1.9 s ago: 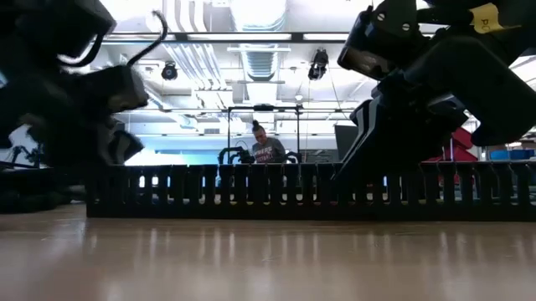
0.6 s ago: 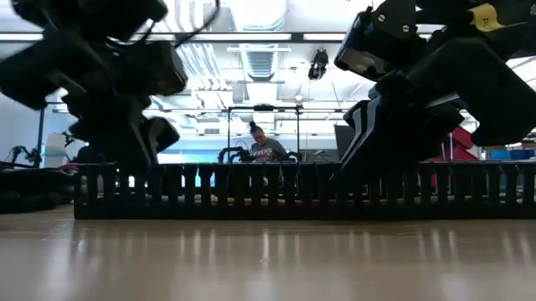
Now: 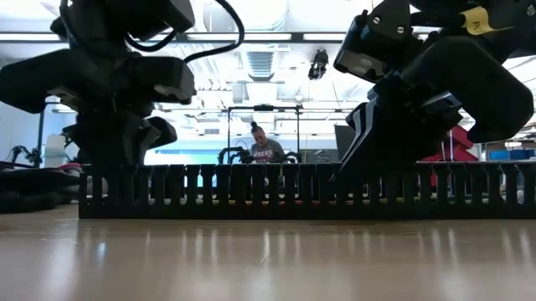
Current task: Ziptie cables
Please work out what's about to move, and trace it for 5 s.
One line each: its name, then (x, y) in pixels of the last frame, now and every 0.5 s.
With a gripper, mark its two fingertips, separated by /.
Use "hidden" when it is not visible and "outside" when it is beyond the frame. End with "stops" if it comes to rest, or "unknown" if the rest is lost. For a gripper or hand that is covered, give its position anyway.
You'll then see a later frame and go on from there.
black slotted cable duct: (316, 191) (318, 191) (319, 191) (319, 191) (319, 191) (319, 191) (278, 190) (243, 188) stops
long black duct cover: hidden hidden hidden hidden hidden hidden (504, 196) (504, 196) (504, 196) (504, 196) (476, 198)
left gripper: (127, 199)/(136, 191) (134, 185)/(143, 173) (172, 123)/(166, 105) (230, 81)/(179, 87) (218, 76)/(169, 107) (215, 79)/(168, 108) (215, 78)/(169, 103) (216, 80)/(168, 102) (224, 64)/(175, 84) (220, 81)/(173, 89) (219, 86)/(172, 93)
right gripper: (331, 190)/(332, 179) (336, 194)/(337, 179) (344, 194)/(350, 165) (337, 131)/(349, 108) (383, 140)/(383, 124) (383, 173)/(373, 157) (332, 183)/(330, 170) (283, 130)/(287, 124) (444, 176)/(437, 169) (483, 185)/(441, 181) (408, 181)/(388, 177)

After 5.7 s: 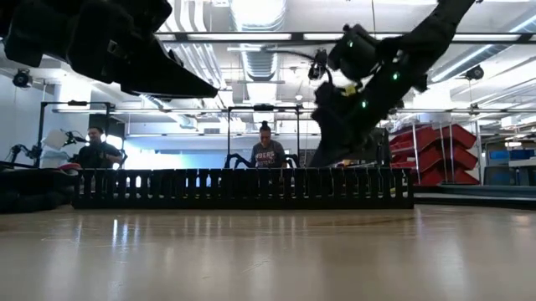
long black duct cover: (437, 199) (437, 199) (429, 199) (427, 199) (408, 198) (404, 198) (404, 198) (401, 198) (398, 198) (393, 198) (392, 198)
left gripper: (218, 94)/(169, 99) (214, 100)/(162, 111) (213, 103)/(160, 116) (215, 103)/(160, 111) (217, 103)/(161, 109) (218, 103)/(162, 109) (218, 103)/(162, 108) (221, 101)/(162, 106) (225, 100)/(162, 105) (227, 103)/(162, 107) (224, 108)/(164, 110)
right gripper: (303, 176)/(313, 171) (316, 193)/(323, 188) (308, 188)/(316, 184) (310, 195)/(317, 190) (301, 196)/(308, 191) (299, 196)/(306, 191) (298, 196)/(305, 191) (297, 196)/(304, 191) (296, 196)/(302, 191) (292, 196)/(299, 191) (288, 197)/(294, 192)

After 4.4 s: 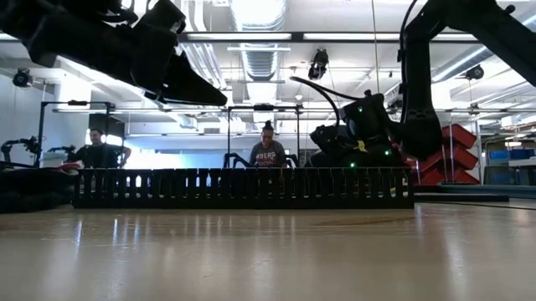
black slotted cable duct: (243, 188) (243, 188) (243, 188) (243, 188) (243, 188) (243, 188) (245, 188) (245, 188) (246, 188) (252, 188) (261, 189)
long black duct cover: (394, 198) (392, 198) (391, 198) (390, 198) (389, 198) (390, 195) (387, 175) (384, 143) (412, 127) (429, 125) (431, 135)
left gripper: (227, 102)/(162, 106) (227, 105)/(162, 108) (211, 119)/(171, 119) (196, 132)/(179, 130) (183, 145)/(185, 140) (182, 150)/(185, 145) (188, 144)/(191, 139) (199, 147)/(202, 141) (216, 170)/(215, 161) (226, 193)/(223, 183) (230, 199)/(228, 188)
right gripper: (293, 196)/(300, 191) (288, 196)/(295, 191) (286, 197)/(292, 192) (283, 197)/(290, 192) (281, 197)/(288, 192) (281, 194)/(288, 189) (279, 171)/(285, 166) (264, 133)/(270, 127) (273, 121)/(278, 114) (288, 130)/(292, 122) (293, 148)/(297, 141)

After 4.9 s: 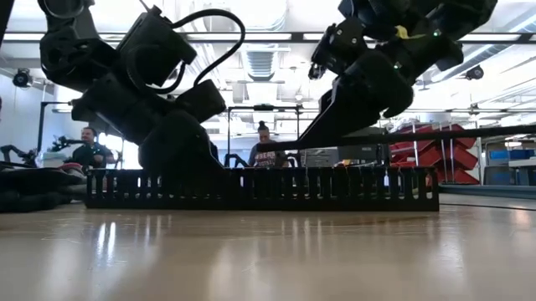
black slotted cable duct: (262, 189) (255, 189) (253, 189) (250, 189) (247, 190) stops
long black duct cover: (431, 135) (431, 137) (431, 136) (428, 148) (424, 160) (423, 164) (422, 163) (420, 164) (419, 165) stops
left gripper: (233, 196)/(229, 186) (219, 212)/(220, 197) (234, 212)/(235, 199) (232, 211)/(233, 199) stops
right gripper: (293, 148)/(297, 141) (291, 147)/(296, 140) (291, 145)/(295, 138) (287, 155)/(291, 147) (284, 166)/(287, 156) (282, 170)/(285, 160) (282, 170)/(284, 160) (281, 170)/(283, 161) (279, 172)/(283, 164) stops

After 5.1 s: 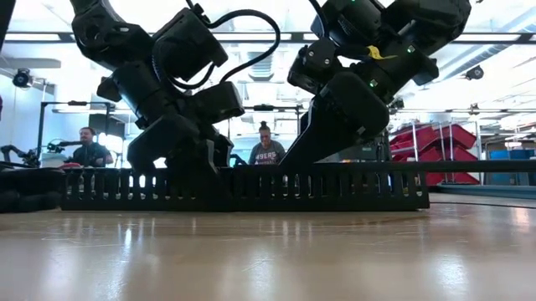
black slotted cable duct: (245, 189) (262, 180) (275, 175) (280, 179) (282, 186) (282, 188) (281, 188) (287, 188) (298, 188) stops
long black duct cover: (415, 166) (412, 151) (409, 156) (409, 166) (410, 168) (411, 168) (411, 168) (413, 167) (419, 168) stops
left gripper: (230, 210)/(231, 199) (251, 202)/(250, 192) (265, 181)/(262, 172) (246, 182)/(246, 172) (210, 203)/(214, 189) (198, 210)/(202, 197) (202, 209)/(205, 197) (203, 209)/(206, 197) (218, 206)/(217, 196) (222, 206)/(220, 196) (223, 206)/(221, 196)
right gripper: (276, 172)/(279, 165) (264, 162)/(268, 155) (259, 158)/(262, 151) (263, 163)/(266, 156) (270, 169)/(274, 162) (274, 171)/(277, 165) (275, 171)/(278, 165) (277, 168)/(275, 162) (260, 158)/(257, 153) (274, 145)/(270, 141) (276, 170)/(275, 161)

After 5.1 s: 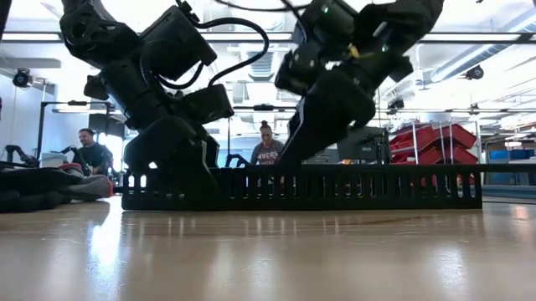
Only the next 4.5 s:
black slotted cable duct: (301, 188) (301, 188) (301, 188) (302, 187) (328, 176) (332, 181) (335, 185) (346, 187) (361, 187) (361, 186)
long black duct cover: (421, 168) (421, 168) (421, 168) (412, 167) (395, 158) (396, 163) (397, 167) (388, 169) (374, 169) (367, 168)
left gripper: (223, 206)/(221, 196) (223, 206)/(221, 196) (223, 206)/(221, 196) (226, 206)/(224, 196) (249, 196)/(245, 186) (224, 202)/(221, 190) (199, 207)/(198, 195) (196, 209)/(196, 197) (209, 210)/(209, 198) (212, 210)/(211, 198)
right gripper: (276, 176)/(276, 166) (277, 180)/(278, 169) (274, 174)/(276, 166) (264, 174)/(267, 166) (240, 161)/(245, 155) (245, 166)/(249, 159) (250, 171)/(254, 164) (242, 172)/(245, 165) (224, 171)/(229, 164) (220, 171)/(224, 163)

